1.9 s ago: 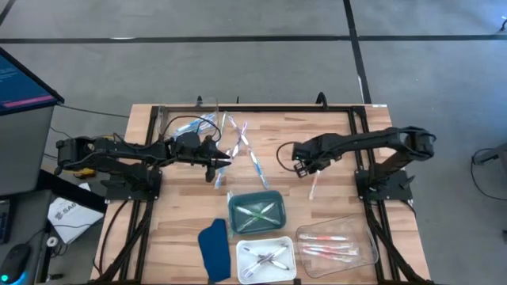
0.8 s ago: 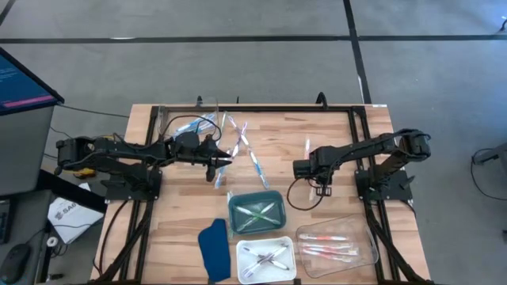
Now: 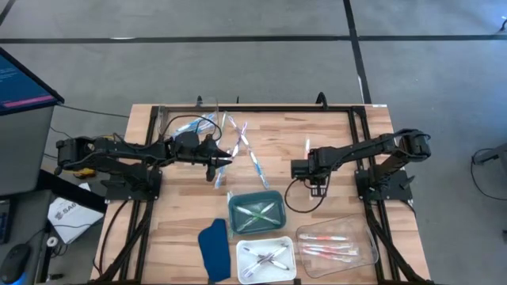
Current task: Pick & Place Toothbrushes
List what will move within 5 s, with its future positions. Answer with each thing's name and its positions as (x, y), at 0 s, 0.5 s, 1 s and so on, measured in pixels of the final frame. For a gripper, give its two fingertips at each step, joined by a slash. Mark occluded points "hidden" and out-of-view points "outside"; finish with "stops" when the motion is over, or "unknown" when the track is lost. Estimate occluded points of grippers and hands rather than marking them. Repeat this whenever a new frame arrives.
orange and white toothbrush: (315, 182) (315, 182) (315, 182) (316, 181) (316, 182) (313, 183) (308, 185) (311, 198) (326, 226) (333, 243) (326, 241)
robot's right gripper: (315, 178)/(315, 173) (318, 182)/(317, 175) (322, 184)/(320, 172) (319, 185)/(318, 173) (318, 185)/(318, 177) (319, 185)/(319, 184) (310, 184)/(310, 184) (308, 200)/(308, 200) (332, 251)/(332, 251) (340, 251)/(340, 250) (330, 247)/(330, 246)

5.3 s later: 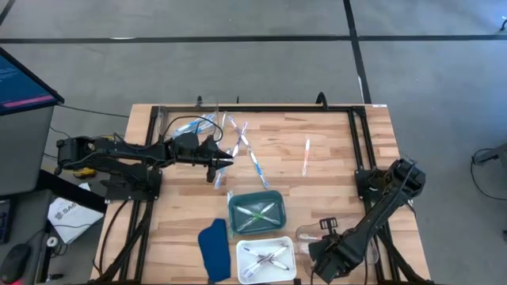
robot's right gripper: (330, 247)/(329, 245) (334, 241)/(334, 238) (332, 241)/(332, 238) (331, 240)/(331, 237) (332, 244)/(331, 232) (329, 243)/(327, 227) (294, 220)/(298, 204) (271, 188)/(277, 172) (269, 153)/(278, 140) (272, 140)/(282, 129) (247, 181)/(249, 165)

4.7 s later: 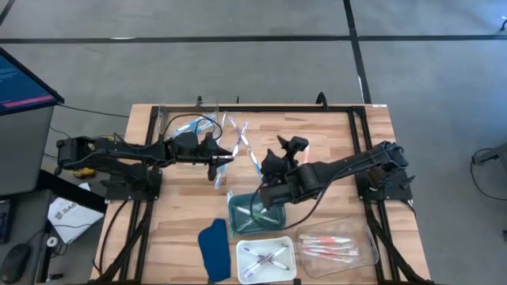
robot's left gripper: (233, 155)/(233, 160) (233, 155)/(233, 160) (233, 155)/(233, 160) (228, 154)/(230, 159) (224, 156)/(226, 161) (222, 159)/(222, 164) (234, 163)/(234, 168) (232, 153)/(233, 157) (231, 154)/(231, 154) (230, 155)/(230, 155) (222, 154)/(222, 154)
robot's right gripper: (270, 147)/(279, 135) (238, 205)/(233, 188) (251, 176)/(247, 162) (277, 156)/(276, 144) stops

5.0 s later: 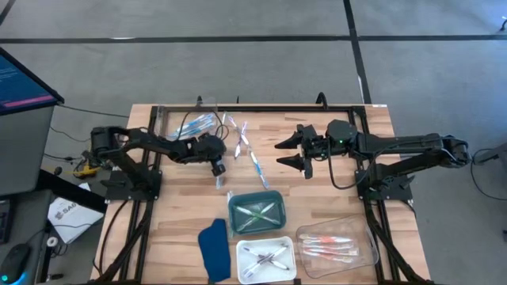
blue and white toothbrush: (219, 169) (212, 178) (206, 187) (200, 195) (199, 195) (199, 195) (200, 195) (201, 195) (201, 195) (202, 193) (205, 191)
robot's left gripper: (222, 154)/(222, 154) (210, 163)/(210, 163) (210, 178)/(210, 178) (211, 192)/(211, 193) (211, 191)/(207, 201) (211, 184)/(208, 198) (208, 180)/(202, 193) (208, 179)/(200, 190) (207, 180)/(198, 190) (204, 179)/(197, 191) (195, 178)/(199, 190)

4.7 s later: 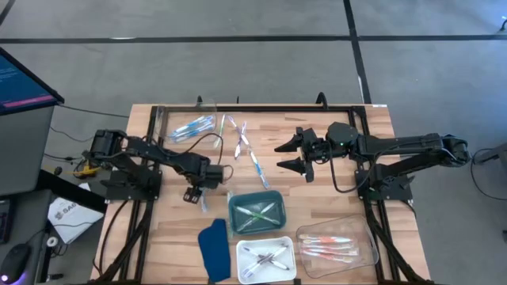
blue and white toothbrush: (202, 192) (206, 191) (211, 189) (213, 187) (211, 179) (211, 172) (199, 123) (188, 93) (191, 104) (188, 115) (191, 124)
robot's left gripper: (201, 179)/(197, 192) (195, 180)/(202, 190) (196, 180)/(204, 190) (199, 183)/(204, 189) (200, 188)/(201, 189) (201, 180)/(201, 180) (190, 132)/(190, 132) (179, 102)/(179, 103) (177, 109)/(178, 110) (169, 123)/(169, 123) (178, 130)/(178, 130)

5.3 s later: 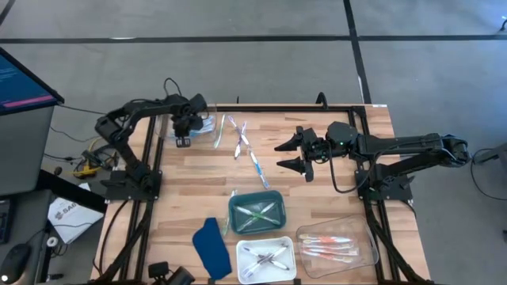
robot's left gripper: (180, 133)/(180, 134) (181, 130)/(182, 135) (179, 128)/(181, 135) (179, 120)/(181, 128) (179, 119)/(182, 127) (183, 123)/(186, 129) (197, 135)/(197, 135) (199, 151)/(199, 151) (189, 145)/(189, 145) (186, 141)/(186, 141) (204, 153)/(204, 153)

